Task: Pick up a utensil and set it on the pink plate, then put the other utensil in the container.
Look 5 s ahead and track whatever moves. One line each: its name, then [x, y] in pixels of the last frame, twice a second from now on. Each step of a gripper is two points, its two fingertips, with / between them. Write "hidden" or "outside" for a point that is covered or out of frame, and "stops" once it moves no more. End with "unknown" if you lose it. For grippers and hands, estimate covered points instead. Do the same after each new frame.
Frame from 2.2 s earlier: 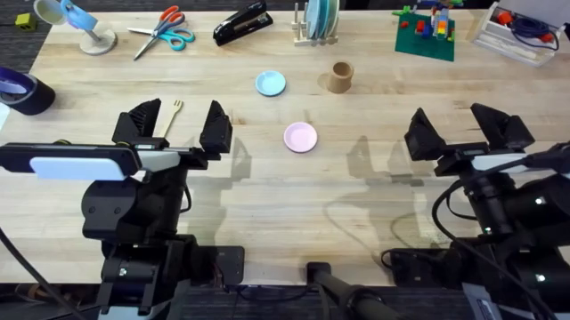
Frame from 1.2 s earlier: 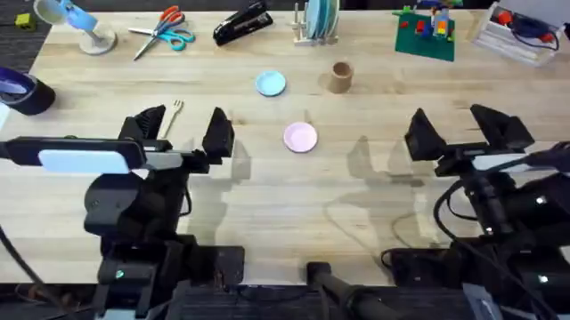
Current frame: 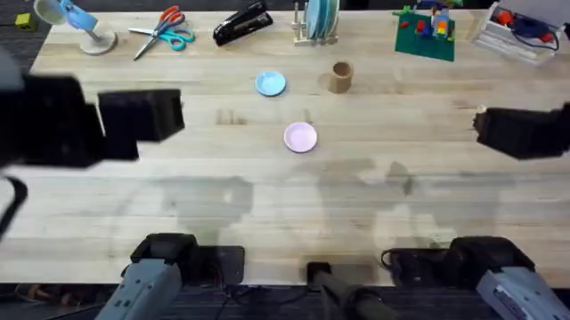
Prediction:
wooden fork: hidden [172, 119] [172, 119] [172, 119] [172, 119] [172, 119] [172, 119] [172, 119] [172, 119] [175, 118] [180, 105]
robot's left gripper: [82, 99]/[162, 101] [96, 92]/[170, 100] [110, 87]/[177, 99] [124, 96]/[178, 103] [115, 102]/[163, 109] [144, 114]/[182, 119] [149, 115]/[185, 119] [155, 109]/[189, 115] [159, 112]/[187, 116] [172, 116]/[173, 116] [173, 116]/[173, 116]
robot's right gripper: [483, 115]/[553, 110] [483, 106]/[555, 97] [485, 109]/[558, 101] stops

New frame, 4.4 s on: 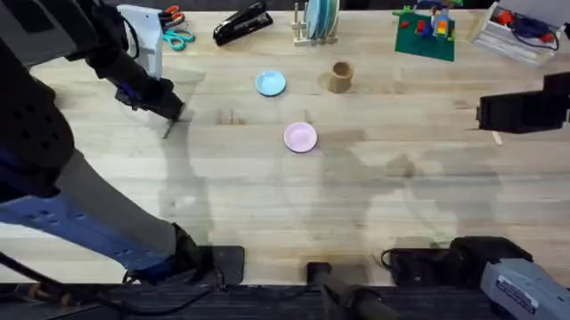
wooden fork: [175, 120] [179, 108] [183, 96] [219, 81] [280, 80] [297, 107] [299, 119] [299, 127] [300, 134] stops
robot's left gripper: [172, 116]/[174, 116] [172, 116]/[172, 116] [179, 93]/[179, 93] [218, 75]/[218, 75] [284, 75]/[284, 75] [299, 109]/[299, 109] [303, 120]/[303, 120] [303, 128]/[303, 128] [301, 129]/[304, 130] [290, 122]/[316, 137] [284, 99]/[319, 122]

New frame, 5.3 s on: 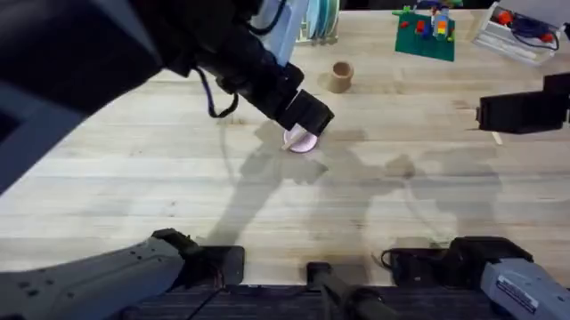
robot's left gripper: [274, 92]/[312, 119] [261, 96]/[303, 128] [267, 98]/[307, 127] stops
robot's right gripper: [485, 110]/[558, 101] [485, 110]/[559, 101] [511, 114]/outside [515, 108]/outside [493, 111]/[540, 101] [475, 118]/[514, 110] [466, 118]/[502, 111] [464, 119]/[500, 113] [464, 122]/[499, 116] [471, 125]/[505, 121] [470, 124]/[504, 120]

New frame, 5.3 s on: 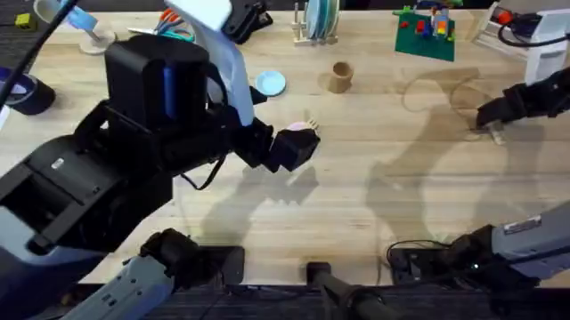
wooden spoon: [490, 124] [485, 126] [486, 100] [487, 56] [485, 23] [443, 16] [395, 20] [367, 41] [348, 46] [345, 52] [340, 62]
robot's right gripper: [478, 122]/[499, 120] [486, 120]/[486, 120] [489, 97]/[489, 97] [488, 52]/[488, 52] [494, 11]/[494, 11] outside [399, 14]/[399, 14] [368, 41]/[368, 41] [349, 41]/[349, 41] [346, 51]/[346, 51] [343, 61]/[343, 61]

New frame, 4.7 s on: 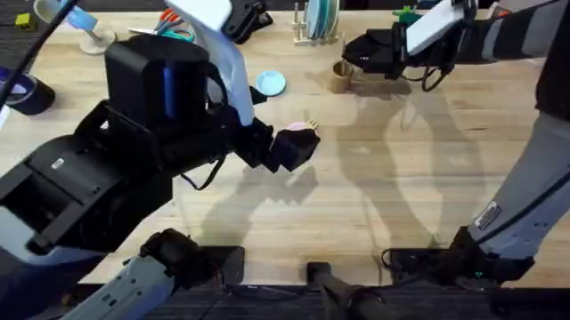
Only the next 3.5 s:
wooden spoon: [343, 57] [338, 66] stops
robot's right gripper: [346, 52]/[346, 52] [342, 64]/[342, 64] [345, 75]/[344, 53] [358, 51]/[353, 39] [366, 10]/[362, 8] [372, 41]/[386, 37] [405, 103]/[430, 92] [441, 132]/[481, 110]

